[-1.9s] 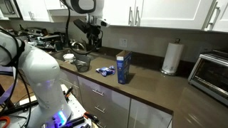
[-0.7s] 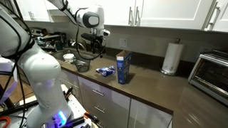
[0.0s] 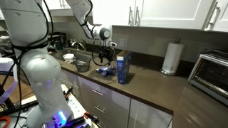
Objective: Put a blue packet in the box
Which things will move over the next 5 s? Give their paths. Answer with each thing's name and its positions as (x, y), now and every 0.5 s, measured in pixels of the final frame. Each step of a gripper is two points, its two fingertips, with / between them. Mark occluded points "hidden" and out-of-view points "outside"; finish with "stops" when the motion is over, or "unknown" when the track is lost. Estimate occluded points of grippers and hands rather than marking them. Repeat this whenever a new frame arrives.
blue snack packet: (105, 73) (105, 73) (105, 73) (105, 72) (105, 68) (103, 60) (107, 52) (120, 43) (126, 39) (123, 42) (119, 45)
gripper: (109, 65)/(102, 63) (109, 71)/(102, 68) (107, 75)/(101, 72) (105, 75)/(102, 74) (106, 71)/(105, 71) (105, 64)/(104, 64) (105, 53)/(104, 53) (123, 41)/(122, 41) (129, 41)/(128, 41) (125, 42)/(125, 42) (121, 47)/(120, 47)

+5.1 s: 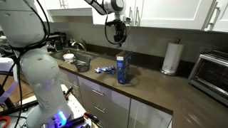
blue snack packet: (119, 45) (118, 45) (118, 45) (118, 46) (118, 49) (117, 55) (118, 56) (119, 56) (105, 49) (102, 43) (109, 42)
gripper: (120, 47)/(120, 47) (120, 47)/(119, 47) (120, 47)/(119, 47) (120, 47)/(119, 47) (120, 53)/(119, 53) (119, 57)/(118, 57) (120, 57)/(119, 57) (121, 57)/(121, 57) (107, 51)/(107, 51) (104, 45)/(104, 45) (112, 45)/(111, 45)

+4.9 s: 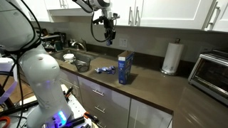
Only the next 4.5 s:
blue snack packet: (109, 42) (109, 43) (109, 43) (111, 44) (114, 44) (118, 46) (122, 47) (123, 48) hidden hidden
gripper: (111, 45)/(111, 45) (112, 45)/(112, 45) (112, 45)/(112, 45) (114, 46)/(113, 46) (117, 47)/(116, 47) (121, 48)/(121, 48) (125, 50)/(124, 50) (127, 50)/(125, 50) (128, 49)/(123, 49) (124, 47)/(118, 47)

